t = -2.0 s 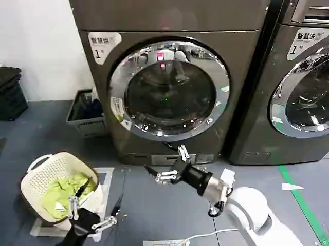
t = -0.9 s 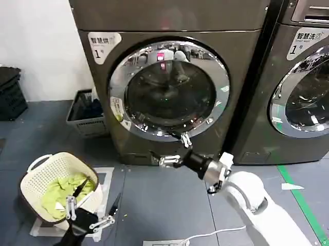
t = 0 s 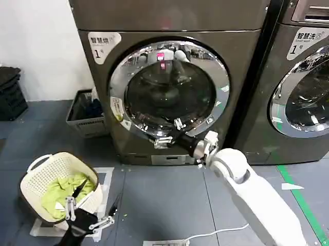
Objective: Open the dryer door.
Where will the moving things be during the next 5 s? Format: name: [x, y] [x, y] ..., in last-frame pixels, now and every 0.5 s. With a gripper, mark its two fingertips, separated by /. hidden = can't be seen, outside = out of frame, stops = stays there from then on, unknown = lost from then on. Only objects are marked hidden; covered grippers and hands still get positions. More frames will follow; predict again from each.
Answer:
right gripper: [144, 133]/[161, 116] [141, 129]/[158, 113] [134, 126]/[152, 111] [125, 122]/[143, 108] [120, 121]/[138, 107] [119, 120]/[136, 106] [118, 119]/[135, 105] [116, 118]/[133, 104] [113, 119]/[130, 104] [107, 123]/[124, 106] [104, 131]/[121, 110]

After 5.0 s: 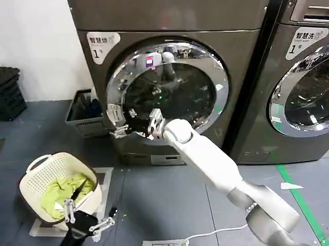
round chrome and glass dryer door: [168, 94] [167, 97] [167, 101] [169, 109] [176, 117] [183, 125] [200, 132] [223, 138] [246, 145] [264, 146] [280, 145]
left gripper: [87, 178]/[120, 195] [64, 163]/[97, 174] [60, 142]/[94, 149] [67, 129]/[99, 136] [98, 127]/[125, 146] [129, 124]/[150, 155] [156, 125]/[175, 160] [181, 127]/[199, 160] [206, 130]/[224, 160] [225, 132]/[242, 161] [242, 134]/[258, 161]
right gripper: [104, 131]/[121, 110] [104, 137]/[121, 114] [105, 149]/[124, 122] [121, 167]/[130, 135] [151, 180]/[155, 146] [181, 193]/[179, 158] outside outside outside outside outside

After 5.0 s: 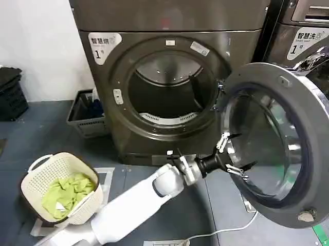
round chrome and glass dryer door: [280, 145] [283, 137] [286, 130] [287, 126] stops
left gripper: [242, 134]/[258, 161] [251, 129]/[266, 156] [259, 124]/[274, 150] [269, 124]/[287, 150] [281, 125]/[302, 154] [262, 125]/[286, 154] [200, 127]/[222, 153] [131, 128]/[154, 142] [75, 144]/[100, 146] [53, 166]/[76, 160] [48, 179]/[70, 167]

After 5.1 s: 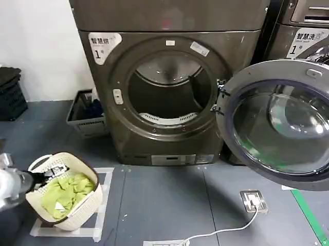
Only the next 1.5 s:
left gripper: [46, 181]/[69, 168] [45, 184]/[68, 169] [48, 187]/[70, 170] [50, 188]/[71, 171]

